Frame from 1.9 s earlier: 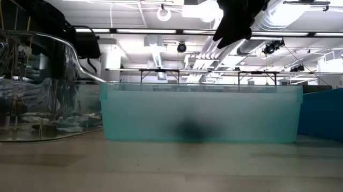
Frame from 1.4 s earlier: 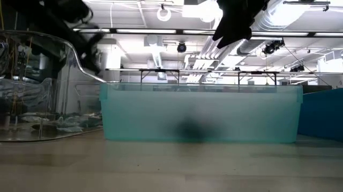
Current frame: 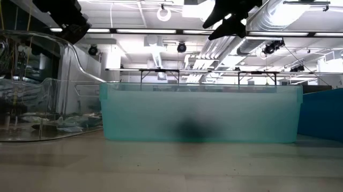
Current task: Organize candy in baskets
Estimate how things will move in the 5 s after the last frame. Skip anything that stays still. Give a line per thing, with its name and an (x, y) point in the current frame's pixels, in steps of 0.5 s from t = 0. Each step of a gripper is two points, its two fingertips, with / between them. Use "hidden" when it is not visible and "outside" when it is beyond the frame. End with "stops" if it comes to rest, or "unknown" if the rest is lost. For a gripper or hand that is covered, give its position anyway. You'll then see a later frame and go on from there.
teal wrapped candy: hidden hidden hidden hidden hidden hidden hidden (128, 24) (152, 18) (162, 15) (162, 14)
robot's left gripper: (85, 26)/(85, 26) (88, 31)/(82, 20) (110, 8)/outside (89, 57)/(99, 56) (56, 114)/(73, 112) (57, 122)/(74, 121) (80, 108)/(80, 107) (128, 22)/(128, 22) (155, 23)/(155, 23) (162, 17)/(162, 17) (163, 16)/(163, 16)
robot's right gripper: (205, 29)/(210, 39) (205, 28)/(210, 39) (205, 29)/(210, 40) (205, 29)/(210, 40) (205, 29)/(210, 40) (205, 29)/(210, 40) (205, 29)/(210, 40) outside/(186, 13) outside/(166, 12) (166, 5)/(169, 19) (166, 7)/(168, 16)

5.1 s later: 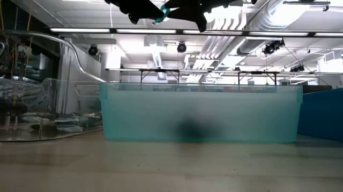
teal wrapped candy: (162, 14) (164, 19) (234, 49) (303, 76) (329, 86) hidden hidden hidden hidden hidden hidden
robot's left gripper: (163, 16)/(163, 16) (160, 24)/(160, 21) (121, 39)/(124, 34) (115, 33)/(119, 25) (116, 32)/(119, 23) (116, 32)/(119, 24) (116, 32)/(119, 24) (117, 31)/(120, 23) stops
robot's right gripper: (166, 8)/(168, 15) (169, 14)/(169, 15) (236, 43)/(236, 43) (323, 79)/(323, 79) (335, 86)/(335, 86) (319, 82)/(322, 88) (258, 41)/(266, 50) (269, 81)/(282, 81) (288, 115)/(300, 111) (300, 128)/(307, 125) (251, 83)/(251, 83)

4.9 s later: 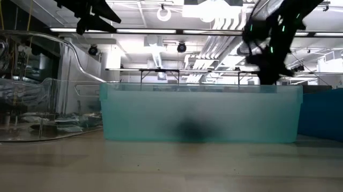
robot's left gripper: (116, 31)/(120, 23) (118, 27)/(123, 18) (118, 27)/(123, 18) (118, 28)/(122, 19) (118, 28)/(122, 19) (118, 28)/(122, 19) (118, 28)/(122, 19) (118, 28)/(122, 19) (118, 28)/(122, 19) (121, 34)/(127, 27) (79, 103)/(95, 102)
robot's right gripper: (260, 94)/(260, 94) (239, 39)/(239, 39) (264, 18)/(264, 18) outside outside outside outside outside (270, 59)/(279, 62) (248, 56)/(259, 62) (249, 56)/(259, 62)

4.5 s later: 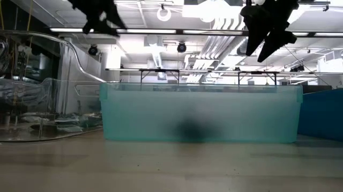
red wrapped candy: hidden hidden hidden hidden hidden (171, 12) (184, 24) (184, 16) (186, 16) (201, 24) (301, 60)
robot's left gripper: (120, 39)/(126, 33) (77, 105)/(94, 104) (71, 122)/(88, 120) (82, 122)/(83, 121) (145, 56)/(145, 56) (171, 18)/(171, 18) (182, 29)/(182, 29) (183, 19)/(183, 19) (183, 21)/(183, 20) (151, 36)/(154, 36) (120, 45)/(127, 39)
robot's right gripper: (248, 56)/(259, 62) (249, 56)/(259, 62) (249, 57)/(259, 62) (249, 57)/(259, 62) (234, 47)/(243, 55) outside/(198, 7) (182, 7)/(187, 27) (183, 11)/(186, 24) (184, 13)/(185, 16) (203, 18)/(203, 18) (310, 60)/(310, 60)

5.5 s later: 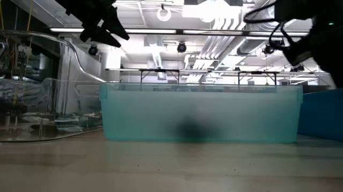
robot's left gripper: (121, 46)/(128, 39) (121, 45)/(129, 39) (121, 45)/(129, 39) (121, 45)/(129, 39) (120, 45)/(129, 38) (115, 51)/(125, 45) (59, 89)/(72, 93) (25, 113)/(42, 119) (27, 116)/(42, 121) (43, 117)/(56, 120) (58, 116)/(70, 118)
robot's right gripper: outside (292, 89)/(292, 89) (296, 98)/(296, 99) (309, 92)/(314, 97) (256, 44)/(266, 51) (249, 51)/(259, 58) (244, 58)/(255, 66) (242, 56)/(252, 65) stops

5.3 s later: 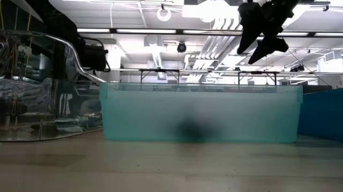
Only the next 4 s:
yellow-green wrapped candy: hidden hidden hidden hidden (129, 26) (151, 7) (156, 7) (156, 8) (156, 10)
robot's left gripper: (62, 117)/(73, 119) (75, 108)/(85, 109) (76, 124)/(86, 125) (95, 101)/(96, 101) (134, 25)/(134, 25) (159, 9)/(159, 9) (161, 3)/(161, 3) (161, 3)/(161, 3) (162, 9)/(161, 4)
robot's right gripper: (240, 55)/(250, 64) (239, 55)/(250, 64) (239, 55)/(250, 64) (238, 54)/(249, 63) (205, 2)/(207, 21) outside/(181, 9) outside/(170, 17) outside/(164, 13) (164, 4)/(164, 6)

